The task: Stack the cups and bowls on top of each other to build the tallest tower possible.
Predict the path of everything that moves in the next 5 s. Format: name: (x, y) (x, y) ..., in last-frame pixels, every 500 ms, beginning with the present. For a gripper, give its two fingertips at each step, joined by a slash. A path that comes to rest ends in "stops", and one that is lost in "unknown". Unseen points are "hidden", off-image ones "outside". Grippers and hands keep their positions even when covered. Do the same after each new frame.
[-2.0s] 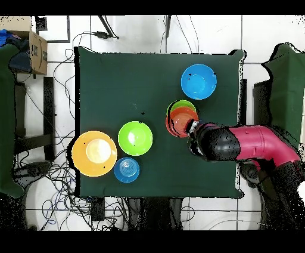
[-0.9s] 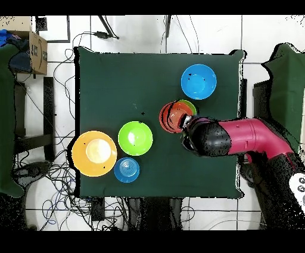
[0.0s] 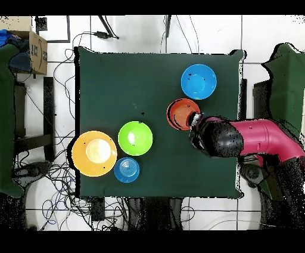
gripper: (198, 116)/(198, 116) (198, 113)/(198, 113) (199, 111)/(199, 111) (199, 109)/(199, 109) (199, 109)/(199, 109) (196, 113)/(196, 113) (193, 116)/(193, 116) (193, 116)/(193, 116) (194, 116)/(194, 116) (192, 115)/(196, 116) (189, 115)/(199, 117)

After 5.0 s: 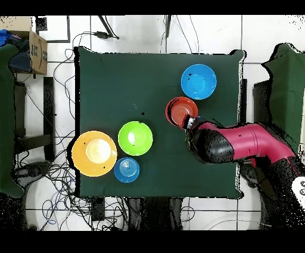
red bowl: (182, 112) (182, 112) (182, 112) (182, 114) (183, 126) (183, 159) (191, 192) stops
small green bowl: hidden hidden hidden hidden hidden (180, 152) (178, 173) (168, 171) (164, 170) stops
small dark blue bowl: hidden hidden hidden hidden hidden hidden (176, 167) (170, 166) stops
yellow cup: hidden hidden hidden hidden hidden (177, 121) (176, 128) hidden hidden hidden hidden
purple cup: hidden hidden hidden hidden hidden (178, 128) (178, 138) hidden hidden hidden hidden
orange cup: hidden hidden hidden hidden hidden (179, 138) (180, 150) hidden hidden hidden hidden
gripper: (189, 115)/(199, 117) (190, 114)/(199, 117) (192, 114)/(202, 117) (192, 125)/(202, 128) (189, 136)/(199, 139) (188, 131)/(198, 133) (187, 108)/(198, 111) (181, 99)/(192, 101) (182, 100)/(193, 103) (185, 119)/(196, 124) (184, 113)/(195, 118)

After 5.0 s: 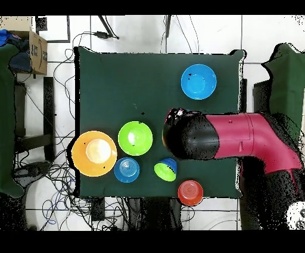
yellow cup: hidden hidden hidden (177, 128) (178, 128) (179, 128) (181, 126) (185, 124) (186, 123) stops
purple cup: hidden hidden hidden hidden (181, 137) (181, 136) (183, 135) (186, 133) (188, 132) stops
gripper: (184, 114)/(196, 119) (181, 115)/(192, 118) (181, 120)/(191, 122) (175, 127)/(185, 128) (166, 135)/(176, 135) (170, 140)/(179, 140) (182, 137)/(191, 138) (183, 135)/(192, 135) (184, 135)/(193, 135) stops

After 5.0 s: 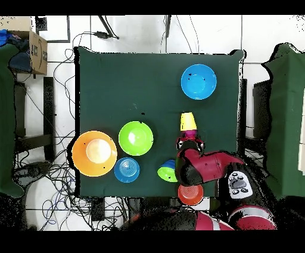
yellow cup: (188, 122) (189, 121) (189, 122) (189, 122) (191, 121) (194, 121) stops
purple cup: (189, 131) (190, 130) (191, 131) (191, 131) (193, 131) (196, 130) (197, 129) (197, 129) hidden (197, 129) (197, 129)
gripper: (186, 133)/(195, 134) (186, 132)/(195, 134) (188, 136)/(197, 139) (185, 135)/(194, 138) (183, 136)/(192, 138) (193, 134)/(202, 136) (194, 133)/(202, 135) (191, 134)/(199, 137) (189, 133)/(197, 136) (185, 135)/(194, 139) (174, 138)/(183, 142)

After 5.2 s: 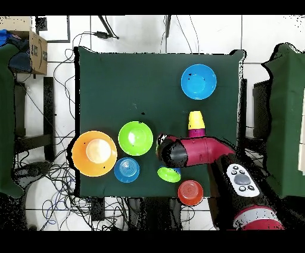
gripper: (166, 136)/(175, 140) (157, 136)/(165, 140) (143, 128)/(150, 133) (133, 125)/(140, 131) (130, 136)/(137, 140) (133, 140)/(140, 144) (151, 137)/(161, 139) (164, 127)/(173, 128) (172, 134)/(181, 135) (177, 139)/(186, 140) (185, 144)/(194, 146)

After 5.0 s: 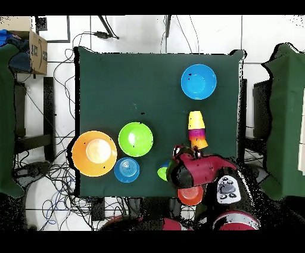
yellow cup: (196, 120) (196, 120) (196, 120) (195, 118) (194, 114) (193, 113) (191, 114) (191, 113) (191, 109) (193, 106) (194, 104)
purple cup: (197, 129) (197, 129) (197, 129) (196, 126) (196, 122) (192, 121) (190, 123) (189, 121) (190, 115) hidden hidden
orange cup: (199, 142) (199, 142) (199, 142) (199, 139) (199, 133) (191, 132) (189, 135) (188, 132) (187, 122) (191, 112) (193, 106)
gripper: (185, 144)/(194, 146) (190, 150)/(199, 152) (190, 149)/(199, 151) (191, 139)/(200, 140) (189, 129)/(198, 130) (181, 127)/(191, 127) (176, 127)/(185, 127) (176, 123)/(185, 122) (178, 115)/(187, 114) (179, 106)/(189, 105) (189, 102)/(199, 102)

